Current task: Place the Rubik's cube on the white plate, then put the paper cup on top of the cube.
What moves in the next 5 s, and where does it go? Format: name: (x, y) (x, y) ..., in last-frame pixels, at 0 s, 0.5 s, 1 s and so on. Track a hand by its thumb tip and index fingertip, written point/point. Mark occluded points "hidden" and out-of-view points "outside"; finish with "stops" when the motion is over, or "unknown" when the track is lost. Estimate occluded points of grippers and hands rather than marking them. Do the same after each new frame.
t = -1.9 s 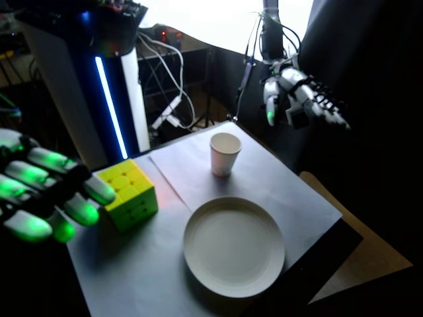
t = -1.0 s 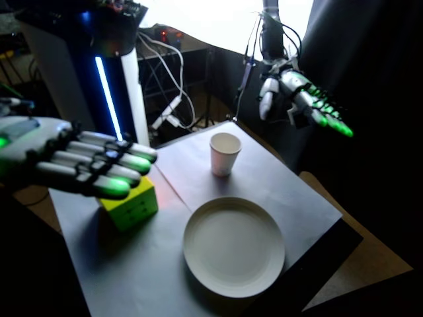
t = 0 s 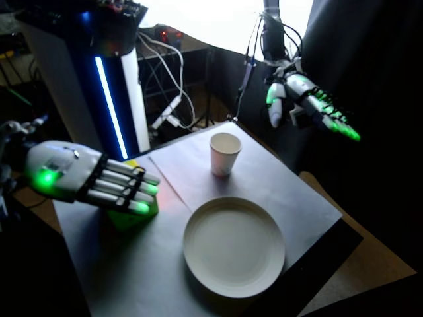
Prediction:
Rubik's cube: (127, 195) (128, 196) (131, 197) (135, 197) (139, 197) (159, 203) (184, 209) (207, 220) (226, 242) (241, 246) (241, 246)
left robot hand: (111, 197)/(157, 181) (113, 198)/(158, 183) (115, 200)/(161, 185) (119, 200)/(163, 187) (123, 200)/(167, 185) (143, 202)/(189, 184) (165, 205)/(215, 184) (190, 210)/(241, 185) (217, 221)/(266, 192) (228, 215)/(283, 187) (204, 199)/(251, 160)
right robot hand: (276, 125)/(335, 129) (276, 128)/(332, 130) (277, 131)/(333, 131) (277, 131)/(332, 131) (278, 132)/(332, 131) (279, 132)/(334, 131) (281, 132)/(336, 132) (282, 132)/(339, 131) (286, 130)/(344, 128) (287, 131)/(343, 128) (284, 132)/(341, 129)

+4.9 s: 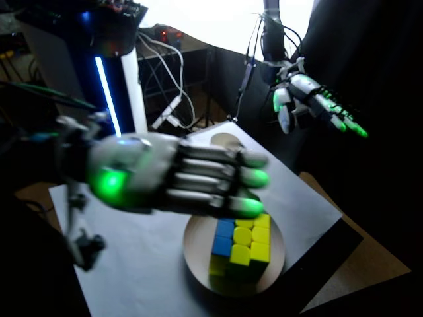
white paper cup: (225, 154) (225, 154) (225, 154) (225, 154) (224, 154) (224, 153) (227, 149) (243, 151) (264, 158) (272, 174) (273, 199)
left robot hand: (215, 201)/(265, 160) (159, 191)/(193, 158) (110, 187)/(134, 157) (96, 205)/(126, 166) (101, 214)/(129, 176) (102, 219)/(131, 183) (104, 221)/(133, 184) (106, 221)/(135, 187) (111, 222)/(138, 188) (116, 223)/(141, 188) (121, 223)/(145, 190)
right robot hand: (287, 131)/(344, 129) (271, 133)/(329, 129) (251, 130)/(308, 129) (219, 120)/(263, 133) (207, 131)/(233, 160) (212, 140)/(230, 167) (217, 135)/(230, 155) (230, 138)/(249, 154) (248, 145)/(274, 158) (254, 160)/(285, 178) (254, 184)/(284, 210)

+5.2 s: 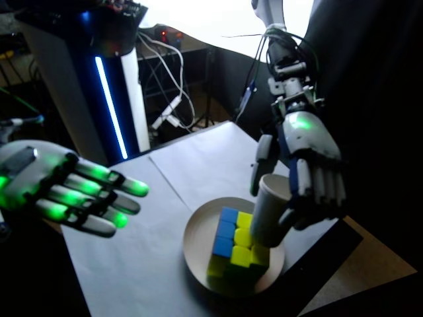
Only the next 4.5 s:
Rubik's cube: (240, 247) (234, 244) (228, 241) stops
white paper cup: (273, 209) (263, 206) (253, 202) (249, 200) stops
left robot hand: (123, 223)/(146, 190) (123, 223)/(147, 192) (124, 224)/(148, 193) (125, 225)/(149, 194) (126, 225)/(149, 194) (127, 225)/(149, 193) (126, 225)/(149, 194) (126, 224)/(148, 192) (107, 209)/(131, 170) (65, 187)/(100, 135)
right robot hand: (254, 193)/(284, 223) (246, 189)/(272, 219) (238, 185)/(259, 215) (232, 183)/(255, 219) (227, 183)/(256, 227) (220, 178)/(258, 223) (222, 158)/(268, 197) (230, 127)/(270, 124) (248, 102)/(285, 97) (269, 92)/(306, 69)

